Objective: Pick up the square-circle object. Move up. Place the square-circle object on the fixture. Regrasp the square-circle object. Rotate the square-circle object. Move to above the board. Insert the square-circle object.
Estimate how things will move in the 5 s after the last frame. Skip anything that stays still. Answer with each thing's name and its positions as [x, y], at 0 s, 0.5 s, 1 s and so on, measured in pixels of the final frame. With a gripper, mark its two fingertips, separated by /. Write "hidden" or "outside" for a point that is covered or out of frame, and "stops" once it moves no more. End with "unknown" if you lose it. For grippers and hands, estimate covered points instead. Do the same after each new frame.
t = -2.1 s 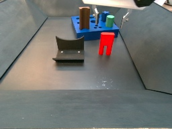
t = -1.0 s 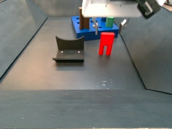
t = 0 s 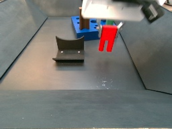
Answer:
red two-legged square-circle piece: [108, 37] [111, 23] [114, 9] [116, 1] hidden hidden hidden hidden hidden hidden hidden
gripper: [102, 37]/[112, 37] [105, 21]/[116, 22] [108, 2]/[121, 4] outside outside outside outside outside outside outside outside

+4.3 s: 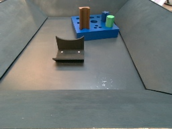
red two-legged square-circle piece: hidden hidden hidden [98, 1] [99, 1] [99, 2] [100, 3] [100, 4] [100, 5] [101, 6] [101, 7]
gripper: outside outside outside outside outside outside outside [97, 0]/outside [96, 3]/[102, 3] [97, 4]/[103, 3] [98, 5]/[103, 5]

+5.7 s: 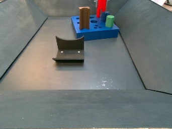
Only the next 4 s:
red two-legged square-circle piece: [102, 9] [102, 9] [102, 11] [101, 12] [100, 12] [100, 13] [99, 15] [99, 16] [99, 17]
brown arch peg: [84, 18] [84, 18] [84, 19] [83, 19] [83, 20] [83, 20] stops
gripper: [98, 6]/[104, 6] [99, 8]/[104, 8] [99, 9]/[104, 8] [98, 10]/[104, 9] [97, 12]/[103, 11] [97, 12]/[103, 11] [95, 14]/[101, 13] [95, 15]/[101, 14] [96, 16]/[102, 15]

